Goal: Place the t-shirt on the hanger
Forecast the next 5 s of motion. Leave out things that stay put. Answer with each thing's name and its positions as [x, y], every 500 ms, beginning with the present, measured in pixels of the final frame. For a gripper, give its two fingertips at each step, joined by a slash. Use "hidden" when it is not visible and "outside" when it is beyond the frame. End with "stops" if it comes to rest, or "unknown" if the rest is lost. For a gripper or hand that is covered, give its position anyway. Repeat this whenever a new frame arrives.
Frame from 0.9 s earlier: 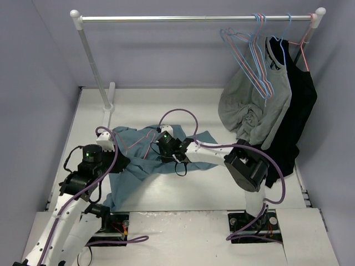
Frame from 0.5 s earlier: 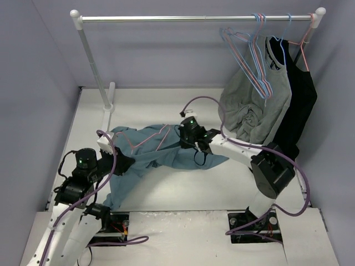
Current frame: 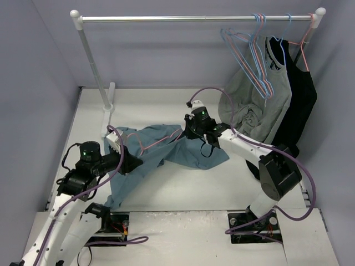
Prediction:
teal t-shirt: [153, 156] [155, 152] [156, 139] [150, 150] [151, 156] [153, 156] [155, 156] [154, 155] [154, 155] [159, 153] [175, 143]
pink wire hanger: [148, 152] [149, 143] [157, 111] [160, 133] [162, 148] [163, 150] [163, 148] [162, 146] [161, 142] [162, 129] [176, 108]
robot's left gripper: [141, 160]/[141, 160] [142, 154]/[143, 154] [150, 119]/[151, 119] [156, 136]/[157, 136] [157, 156]/[157, 156] [157, 156]/[157, 156] [157, 155]/[157, 155] [157, 150]/[158, 150] [158, 147]/[158, 147] [150, 135]/[151, 135] [114, 103]/[128, 107]
robot's right gripper: [185, 132]/[186, 132] [186, 121]/[186, 121] [182, 96]/[182, 96] [170, 114]/[170, 114] [165, 136]/[167, 134] [167, 129]/[175, 121] [197, 121]/[204, 113] [183, 137]/[187, 127] [174, 142]/[174, 140] [180, 134]/[180, 133] [199, 121]/[200, 120]

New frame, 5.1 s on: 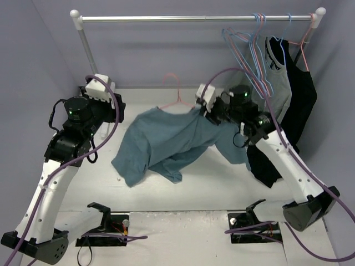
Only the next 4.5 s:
teal t-shirt: [177, 141] [198, 99] [203, 135] [192, 108] [196, 104] [198, 101] stops
pink wire hanger: [179, 104] [180, 53] [188, 102] [196, 60] [200, 50] [204, 45] [204, 49] stops
robot's left gripper: [108, 101]/[123, 104] [99, 106]/[114, 107] [104, 116]/[119, 117] [105, 123]/[120, 123] [104, 124]/[118, 124] [105, 124]/[120, 124] [103, 130]/[117, 130] [88, 135]/[106, 135] [81, 142]/[103, 141] [82, 139]/[105, 139]
robot's right gripper: [199, 112]/[200, 111] [198, 67]/[198, 66] [199, 110]/[200, 110] [206, 75]/[207, 74] [213, 58]/[214, 57] [208, 57]/[209, 57] [210, 78]/[232, 71] [248, 116]/[274, 114] [256, 127]/[280, 128] [255, 127]/[281, 128]

